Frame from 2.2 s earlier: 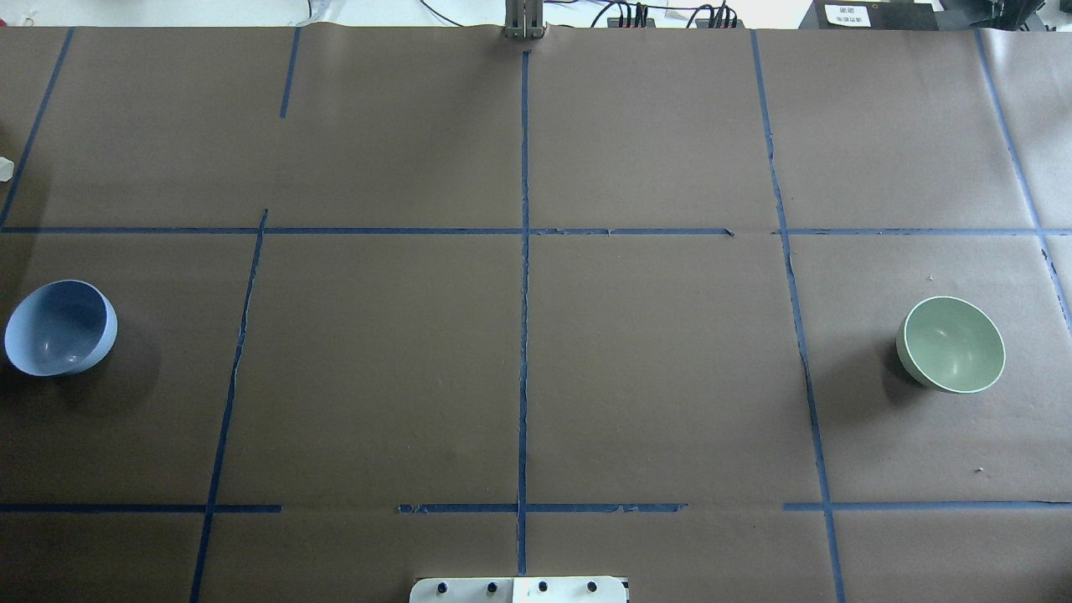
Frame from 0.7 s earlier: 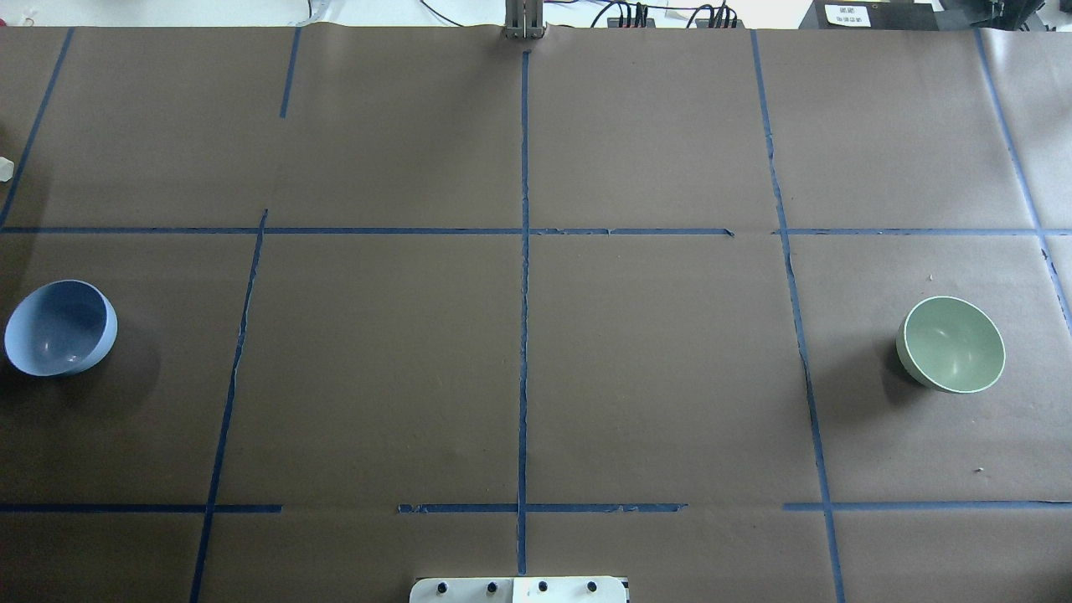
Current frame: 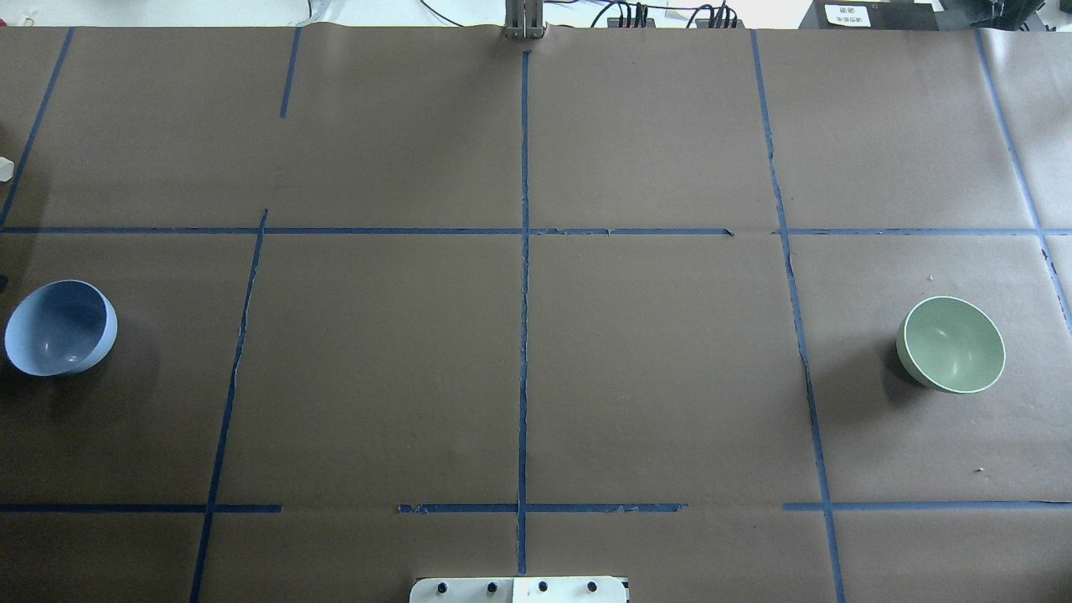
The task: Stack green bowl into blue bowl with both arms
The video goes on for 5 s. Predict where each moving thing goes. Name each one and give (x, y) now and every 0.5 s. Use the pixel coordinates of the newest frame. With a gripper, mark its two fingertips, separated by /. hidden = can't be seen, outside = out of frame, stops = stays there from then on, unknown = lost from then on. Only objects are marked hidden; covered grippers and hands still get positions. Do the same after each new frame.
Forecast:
blue bowl: (60, 328) (60, 328) (62, 328) (88, 308) (181, 262) (322, 234) (412, 280) (503, 325) (523, 333) stops
left gripper: outside (41, 307)/(8, 315) (44, 315)/(20, 321) (59, 303)/(47, 306) (146, 268)/(135, 270) (287, 244)/(277, 246) (386, 282)/(374, 285) (485, 321)/(472, 324) (481, 309)/(467, 315) (422, 276)/(409, 287) (261, 221)/(250, 235)

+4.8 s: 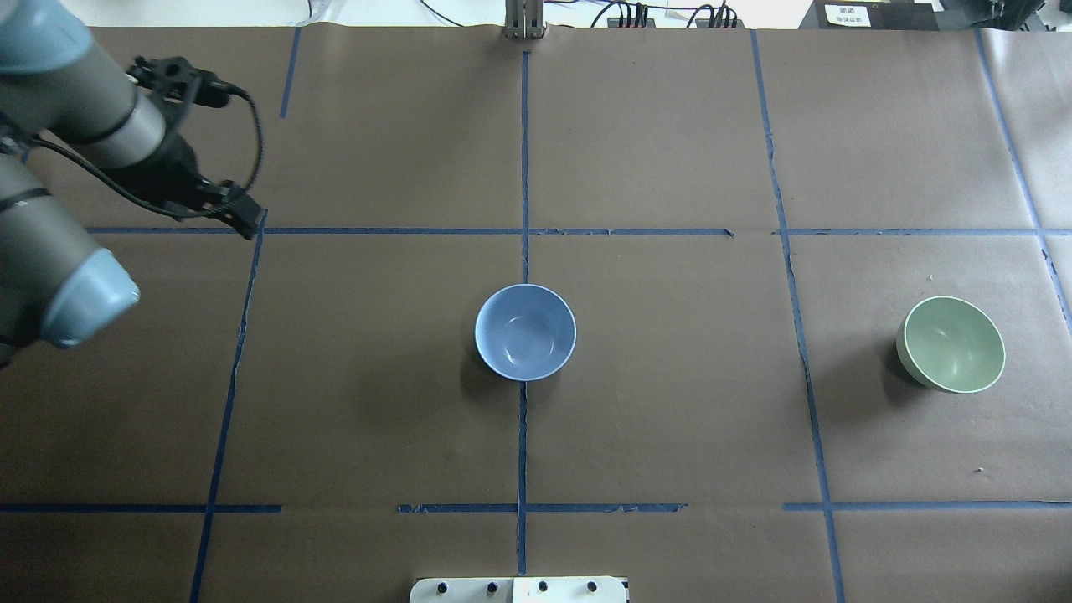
green bowl: (950, 345) (950, 345) (950, 345) (950, 345) (950, 345) (950, 345) (940, 340) (842, 311) (655, 272) (577, 277) (548, 303)
right gripper: outside outside outside outside (1000, 327)/(1061, 335) (976, 349)/(1028, 354) (972, 347)/(993, 349) (878, 318)/(891, 319) (691, 283)/(703, 290) (611, 291)/(624, 300) (578, 318)/(591, 326)

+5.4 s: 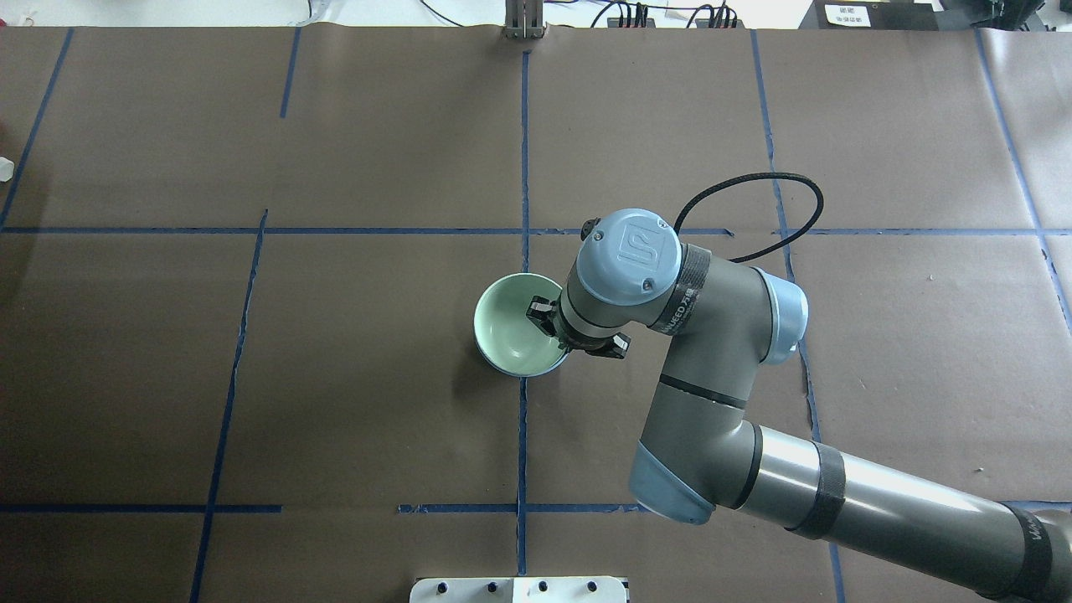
right gripper: (551, 338)/(565, 347) (547, 331)/(577, 344) (605, 260)/(676, 281) (852, 191)/(924, 190) outside outside outside outside outside outside outside

